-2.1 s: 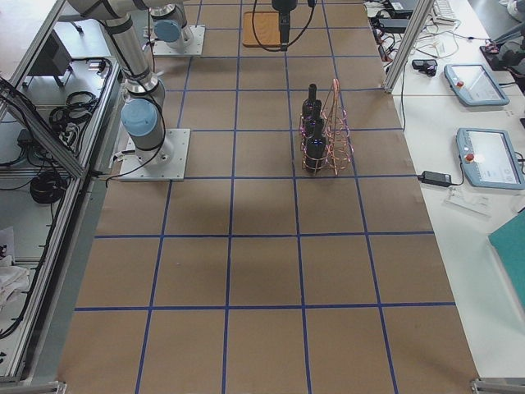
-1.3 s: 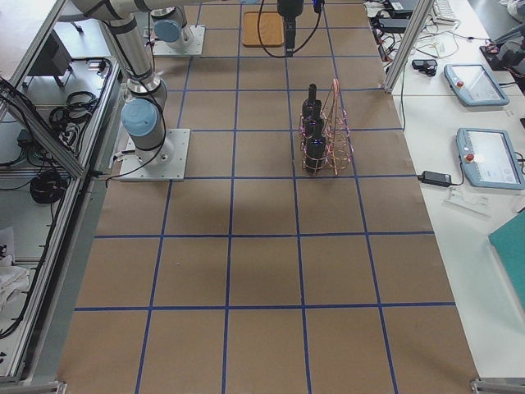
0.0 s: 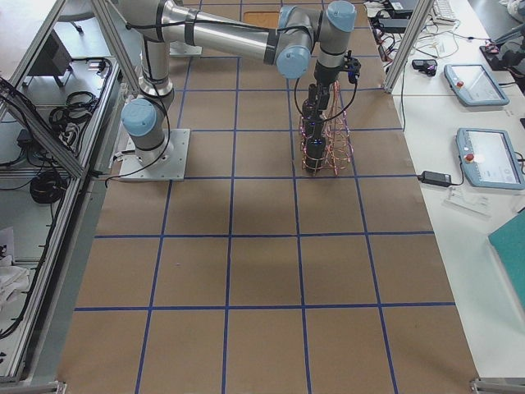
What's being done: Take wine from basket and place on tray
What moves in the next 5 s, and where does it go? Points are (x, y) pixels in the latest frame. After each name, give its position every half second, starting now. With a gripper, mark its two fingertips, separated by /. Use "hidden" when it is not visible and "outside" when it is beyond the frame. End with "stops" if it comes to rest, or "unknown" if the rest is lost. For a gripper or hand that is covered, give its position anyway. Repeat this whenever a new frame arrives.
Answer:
dark wine bottle: (314, 130) (314, 130) (315, 129) (311, 116) (303, 92) (289, 79) (274, 66) (266, 62) (264, 65) stops
robot's right gripper: (319, 95)/(319, 113) (318, 102)/(318, 115) (315, 107)/(315, 113) (317, 88)/(318, 94) (301, 61)/(301, 67) (280, 50)/(280, 56) (271, 37)/(270, 42) (267, 37)/(265, 41) (263, 40)/(262, 44) (264, 35)/(262, 43) (277, 31)/(276, 44)

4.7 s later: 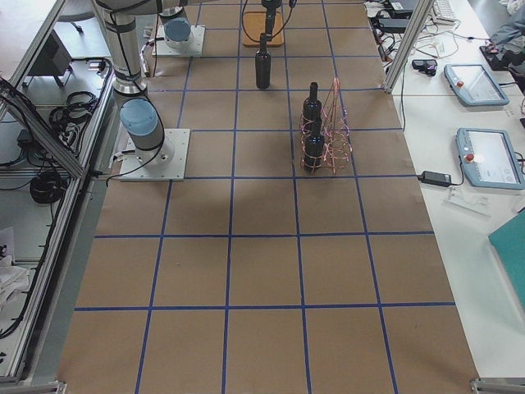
dark wine bottle: (262, 67) (262, 67) (262, 67) (262, 67) (262, 67) (262, 67) (262, 67) (262, 67) (263, 67) (267, 62) (278, 47)
robot's left gripper: outside outside outside (265, 7)/(261, 17) (264, 27)/(258, 38) (264, 35)/(259, 46) (265, 40)/(260, 48) (264, 42)/(260, 49) (263, 45)/(261, 49) (265, 41)/(263, 45) (276, 25)/(275, 29)
robot's right gripper: (271, 30)/(269, 42) (279, 33)/(278, 46) (283, 30)/(284, 44) (283, 28)/(286, 42) (287, 33)/(289, 47) (286, 33)/(288, 48) (284, 31)/(285, 47) stops

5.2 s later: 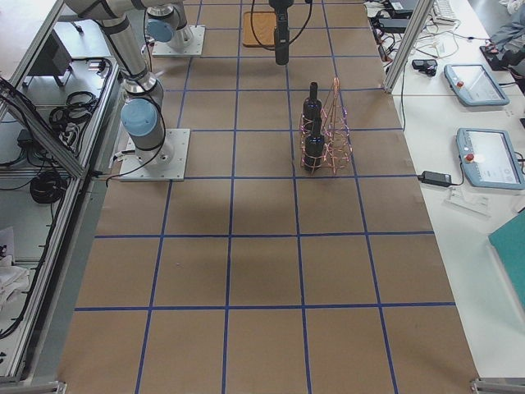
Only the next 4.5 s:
dark wine bottle: (281, 42) (279, 23) (273, 14) (265, 10) (264, 12) stops
robot's left gripper: (281, 18)/(280, 22) outside/(280, 2) outside outside outside outside outside outside outside outside

